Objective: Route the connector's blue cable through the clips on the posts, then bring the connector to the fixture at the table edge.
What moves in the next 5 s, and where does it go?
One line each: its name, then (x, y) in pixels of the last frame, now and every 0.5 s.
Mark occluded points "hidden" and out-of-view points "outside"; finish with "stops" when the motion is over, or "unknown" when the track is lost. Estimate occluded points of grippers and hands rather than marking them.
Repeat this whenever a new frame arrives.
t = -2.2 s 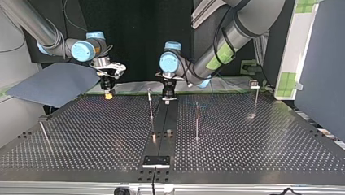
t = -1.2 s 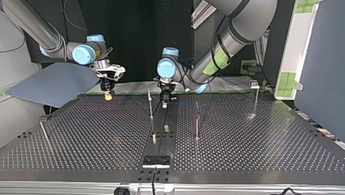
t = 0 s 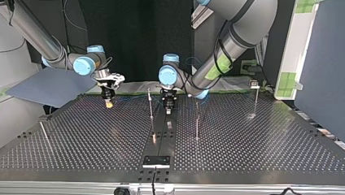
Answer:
robot's left gripper: (168, 113) (169, 113) (169, 114) (167, 112) (170, 107) (166, 100) (165, 97) (158, 92) (157, 93) (155, 87) (153, 85)

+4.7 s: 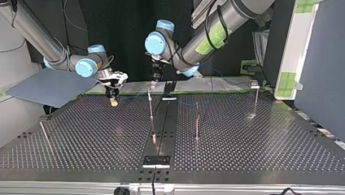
robot's left gripper: (154, 85) (153, 85) (152, 85) (154, 83) (154, 80) (157, 79) (158, 71) (168, 68) (180, 60) (187, 49) (194, 38)

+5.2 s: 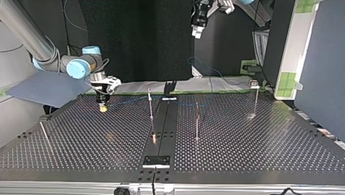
blue cable: (188, 105) (183, 104) (177, 103) (168, 100) (160, 97) (159, 97) (160, 98) (162, 99) (163, 100) stops
small black connector: (106, 107) (94, 112) (76, 116) (53, 117) (33, 109) (30, 105) (34, 105) (38, 104) (42, 105) (47, 107) (48, 107)
robot's left gripper: (196, 36) (196, 36) (196, 37) (197, 37) (197, 37) (197, 37) (200, 38) (203, 39) stops
robot's right gripper: (105, 107) (94, 112) (75, 120) (51, 117) (27, 108) (28, 104) (34, 104) (41, 104) (39, 105) (45, 108) (46, 108)

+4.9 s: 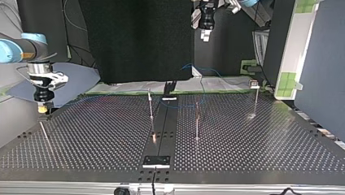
small black connector: (49, 107) (47, 108) (47, 109) (49, 109) (50, 110) (49, 112) stops
robot's right gripper: (46, 108) (46, 110) (41, 109) (42, 108) (48, 111) (47, 114) (45, 116) stops

